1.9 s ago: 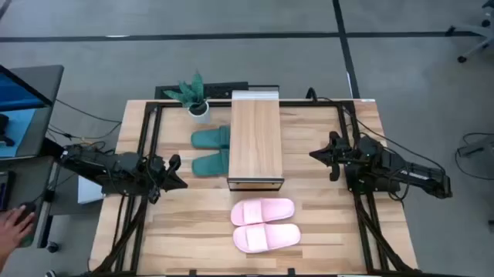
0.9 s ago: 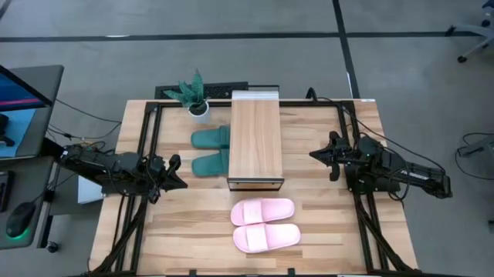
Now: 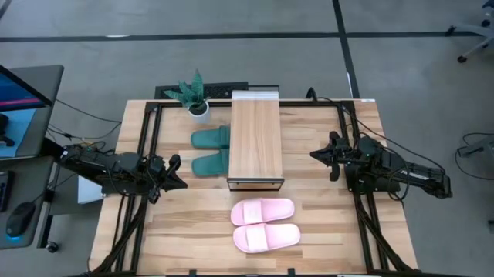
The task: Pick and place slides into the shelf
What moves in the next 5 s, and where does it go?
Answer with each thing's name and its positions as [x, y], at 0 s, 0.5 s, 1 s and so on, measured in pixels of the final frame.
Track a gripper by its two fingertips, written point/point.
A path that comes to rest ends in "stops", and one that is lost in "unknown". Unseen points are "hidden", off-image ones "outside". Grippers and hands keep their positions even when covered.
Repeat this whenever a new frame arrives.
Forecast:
robot's left gripper: [187, 186]/[187, 186] [187, 186]/[187, 186] [191, 172]/[191, 172] [190, 154]/[190, 154] [190, 168]/[190, 168] [186, 177]/[186, 177] [186, 177]/[186, 177] [185, 180]/[185, 180] stops
robot's right gripper: [309, 154]/[309, 154] [309, 154]/[309, 154] [309, 153]/[309, 153] [313, 143]/[313, 143] [311, 169]/[311, 169] [308, 186]/[308, 186] [309, 201]/[309, 200] [299, 207]/[302, 207] [286, 211]/[292, 210] [284, 208]/[289, 208] [287, 207]/[288, 207]

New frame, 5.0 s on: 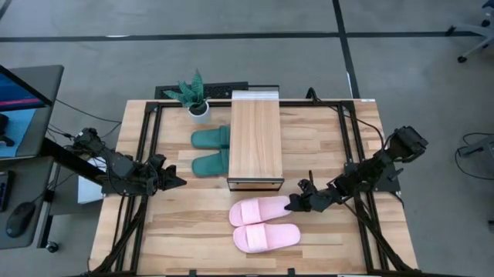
pink slide sandal: [261, 210] [261, 210] [263, 212] [261, 210] [258, 210] [252, 212] [256, 180] [256, 163] [254, 155] [251, 148] [253, 149]
robot's right gripper: [286, 207]/[288, 207] [287, 209]/[288, 209] [288, 209]/[289, 209] [287, 206]/[288, 206] [286, 205]/[287, 205] [282, 203]/[282, 203] [286, 178]/[286, 178] [285, 155]/[285, 156] [281, 146]/[281, 147] [278, 148]/[278, 148] [279, 150]/[280, 151]

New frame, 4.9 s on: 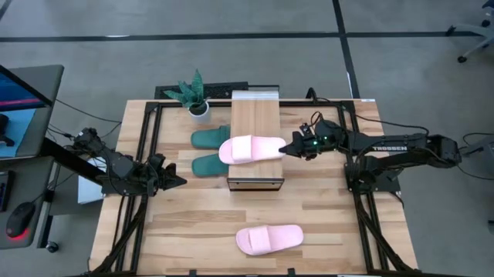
robot's right gripper: [279, 150]/[280, 151] [280, 151]/[281, 152] [280, 150]/[282, 152] [280, 145]/[283, 147] [280, 144]/[284, 147] [284, 143]/[287, 145] [301, 137]/[299, 138] [310, 164]/[310, 164] [308, 189]/[312, 188] [303, 216]/[309, 215] [299, 230]/[306, 229]

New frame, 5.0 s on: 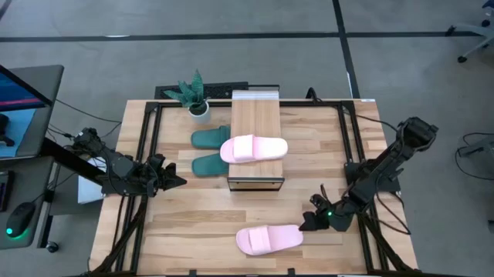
pink slide sandal: [269, 239] [269, 239] [269, 239] [267, 238] [265, 237] [265, 239] [263, 236] [262, 220] [264, 197] [266, 175] [262, 174]
robot's right gripper: [299, 230]/[306, 229] [298, 239]/[305, 237] [294, 243]/[301, 242] [290, 238]/[297, 237] [291, 231]/[294, 230] [292, 233]/[293, 232] [291, 229]/[292, 229] [295, 215]/[296, 215] [301, 189]/[302, 189] [300, 172]/[301, 172] [294, 166]/[294, 167]

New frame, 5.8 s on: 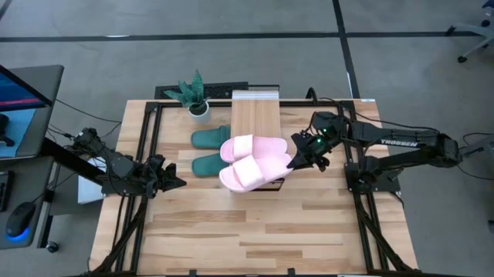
pink slide sandal: [254, 149] [254, 148] [253, 146] [253, 141] stops
pink slide sandal: [255, 172] [255, 171] [254, 168] [252, 163] stops
robot's left gripper: [186, 184]/[186, 184] [186, 184]/[186, 184] [186, 185]/[186, 185] [186, 185]/[186, 185] [186, 185]/[186, 185] [186, 185]/[186, 185] [186, 185]/[186, 185] [187, 182]/[187, 182] [187, 181]/[187, 181] [187, 181]/[187, 181] [188, 172]/[188, 172]
robot's right gripper: [288, 168]/[289, 168] [287, 168]/[288, 168] [284, 166]/[285, 166] [282, 160]/[283, 161] [280, 161]/[286, 166] [281, 159]/[289, 165] [294, 125]/[295, 125] [280, 141]/[280, 140] [268, 157]/[268, 157] [280, 166]/[280, 166] [282, 172]/[282, 172]

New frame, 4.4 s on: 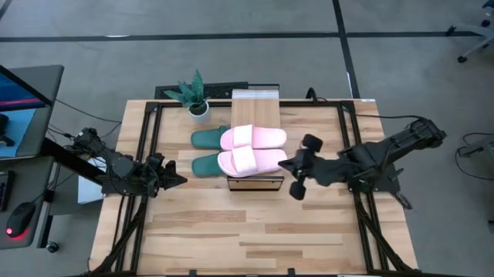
robot's right gripper: [279, 163]/[279, 163] [283, 172]/[283, 172] [261, 178]/[261, 178] [247, 185]/[247, 185] [248, 179]/[248, 179] [248, 178]/[248, 178] [247, 174]/[247, 174] [247, 171]/[247, 171] [246, 171]/[246, 171] [245, 170]/[245, 170] [244, 167]/[244, 167]

